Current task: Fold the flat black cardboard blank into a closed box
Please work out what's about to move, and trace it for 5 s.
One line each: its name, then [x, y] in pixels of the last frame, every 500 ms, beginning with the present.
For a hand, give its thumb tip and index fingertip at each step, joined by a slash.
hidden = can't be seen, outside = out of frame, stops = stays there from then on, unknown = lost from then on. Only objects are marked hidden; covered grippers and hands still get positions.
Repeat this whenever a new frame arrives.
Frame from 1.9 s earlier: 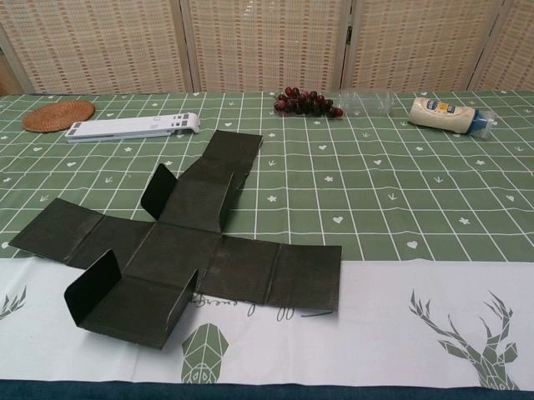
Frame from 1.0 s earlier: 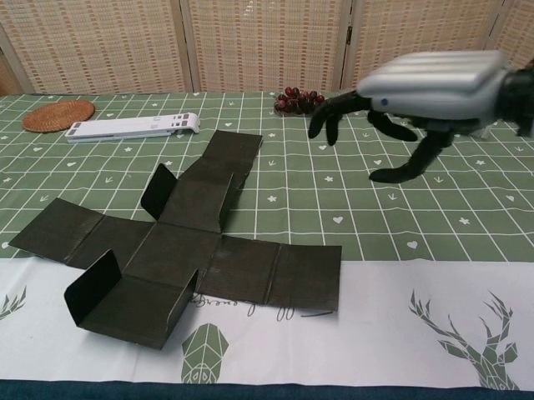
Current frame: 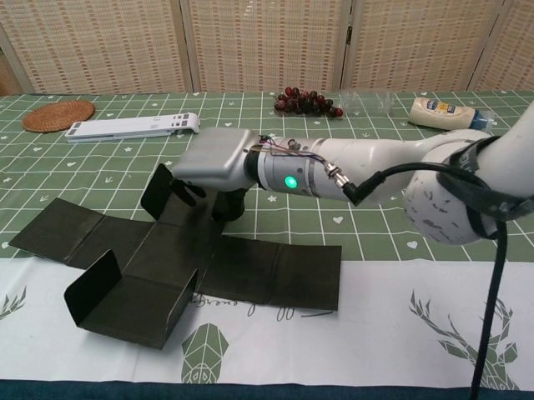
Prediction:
black cardboard box blank: [175, 245] [175, 232] [198, 233] [218, 241] [229, 247] [229, 247] [228, 246] [224, 241] [240, 224] [268, 221] [274, 225]
left robot hand: outside outside outside outside outside outside outside outside outside [34, 209]/[72, 148] [68, 215]/[108, 139]
right robot hand: [214, 217]/[193, 204] [203, 215]/[199, 200] [224, 212]/[222, 194] [266, 218]/[234, 171] [312, 214]/[255, 149] [337, 204]/[274, 150] [323, 211]/[259, 168] [304, 206]/[247, 167] [311, 193]/[268, 149] [337, 199]/[305, 147] [341, 207]/[312, 151]

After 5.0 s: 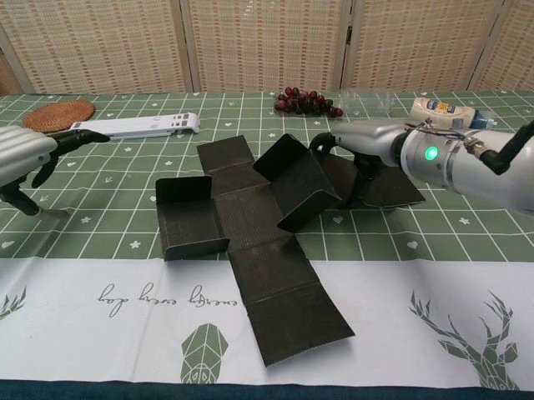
black cardboard box blank: [274, 225] [266, 223] [259, 222] [256, 222] [254, 222] [249, 225] [243, 224] [243, 223] [247, 230] [248, 234] [249, 236]
left robot hand: [68, 215]/[108, 139] [109, 226]/[151, 148] [140, 226]/[174, 143] [164, 223]/[185, 135] [182, 221]/[193, 134] [188, 228]/[199, 149] [195, 239]/[200, 165] [202, 243]/[200, 176] [204, 245]/[204, 185] [207, 246]/[209, 190] [210, 245]/[213, 192]
right robot hand: [341, 207]/[312, 151] [329, 203]/[302, 146] [320, 201]/[295, 143] [309, 195]/[266, 142] [299, 190]/[240, 143] [293, 187]/[222, 152] [286, 181]/[212, 147] [284, 183]/[208, 151] [291, 191]/[215, 162] [290, 196]/[207, 167] [288, 196]/[198, 166]

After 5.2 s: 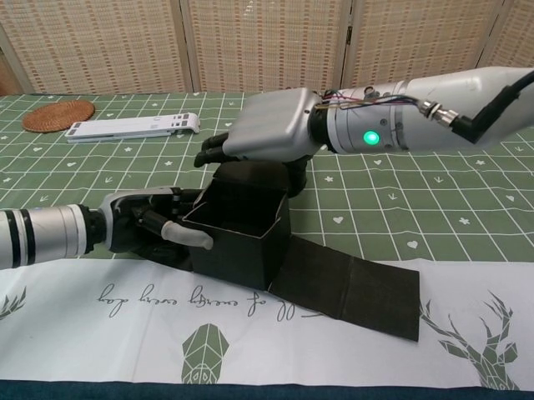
black cardboard box blank: [249, 236] [242, 225] [196, 182] [140, 131] [115, 102] [122, 92] [132, 107] [140, 122] [142, 138] [148, 157] [154, 164]
left robot hand: [211, 245]/[214, 193] [202, 234]/[205, 186] [154, 184]/[154, 157] [97, 120]/[96, 112] [76, 89]/[83, 88] [78, 77]/[87, 76] [83, 103]/[88, 93] [96, 128]/[95, 111] [107, 149]/[105, 126] [118, 176]/[118, 148] [125, 181]/[125, 153]
right robot hand: [288, 195]/[196, 164] [279, 195]/[190, 150] [303, 171]/[217, 92] [353, 163]/[289, 55] [385, 201]/[330, 97] [322, 230]/[272, 160] [269, 204]/[219, 138] [243, 185]/[201, 115] [223, 173]/[187, 97] [219, 172]/[180, 97] [221, 168]/[170, 91]

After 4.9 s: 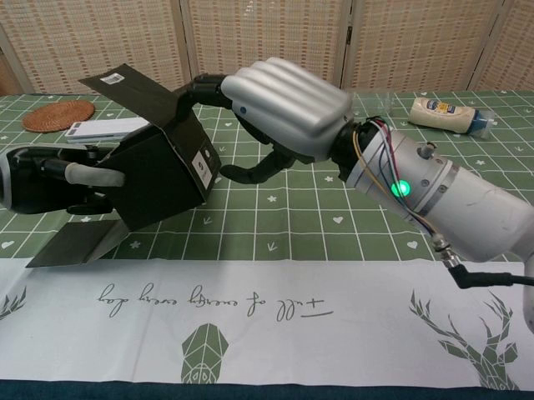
black cardboard box blank: [151, 163] [160, 170] [167, 183] [179, 202] [185, 220] [186, 219] [185, 217] [186, 217] [189, 213] [188, 211] [185, 210]
left robot hand: [124, 180]/[124, 152] [131, 186]/[133, 154] [143, 202]/[149, 157] [156, 228]/[170, 168] [162, 251]/[180, 183] [164, 247]/[179, 177] [163, 243]/[179, 175] [161, 241]/[179, 174] [162, 238]/[181, 172] [161, 236]/[179, 170] [162, 231]/[178, 166]
right robot hand: [221, 170]/[175, 94] [220, 169]/[159, 88] [226, 191]/[159, 114] [238, 228]/[169, 161] [248, 265]/[178, 208] [241, 262]/[170, 208] [234, 260]/[164, 210] [232, 254]/[172, 216] [234, 256]/[184, 222] [229, 252]/[192, 223] [232, 244]/[191, 215]

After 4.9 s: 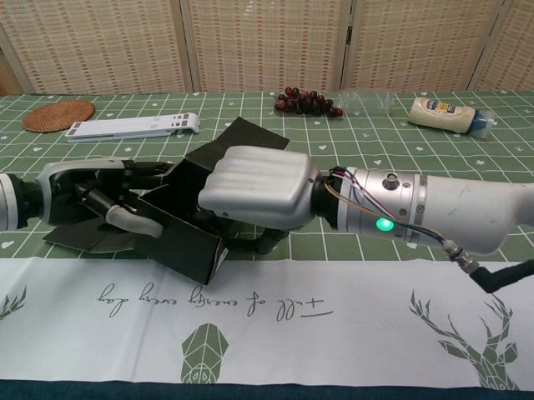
black cardboard box blank: [184, 209] [189, 214] [185, 216] [183, 215] [161, 211] [156, 210] [156, 210] [156, 210] [151, 202] [182, 156] [242, 84]
left robot hand: [161, 232]/[175, 167] [164, 227]/[189, 162] [142, 200]/[169, 135] [111, 176]/[140, 110] [84, 163]/[113, 99] [77, 162]/[109, 99] [73, 167]/[110, 100] [59, 163]/[99, 98] [45, 151]/[81, 87] [29, 123]/[44, 54] outside
right robot hand: [224, 243]/[194, 218] [268, 248]/[179, 201] [309, 236]/[228, 163] [313, 246]/[246, 179] [277, 227]/[224, 163] [266, 237]/[242, 153] [230, 240]/[235, 167] [199, 245]/[214, 171] [180, 240]/[201, 173] [201, 194]/[230, 137] [262, 120]/[305, 82]

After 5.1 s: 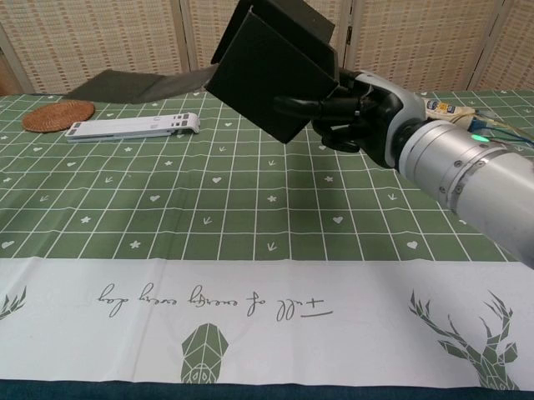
black cardboard box blank: [255, 69] [246, 52] [229, 68] [199, 80] [182, 104] [194, 129] [203, 169] [209, 188] [218, 196] [223, 207] [229, 211]
left robot hand: outside [43, 130]/[15, 62] [66, 112]/[45, 28] [73, 82]/[48, 2] [60, 85]/[38, 8] [93, 130]/[92, 29] [121, 158]/[128, 65] [128, 200]/[149, 107] [157, 205]/[176, 107] [172, 222]/[202, 152] [181, 238]/[218, 181]
right robot hand: [275, 104]/[321, 71] [269, 88]/[325, 63] [248, 112]/[306, 77] [215, 138]/[271, 93] [205, 168]/[255, 108] [212, 187]/[253, 125] [219, 221]/[249, 156] [227, 237]/[253, 172] [231, 244]/[256, 178] [235, 257]/[257, 189] [242, 262]/[259, 190]

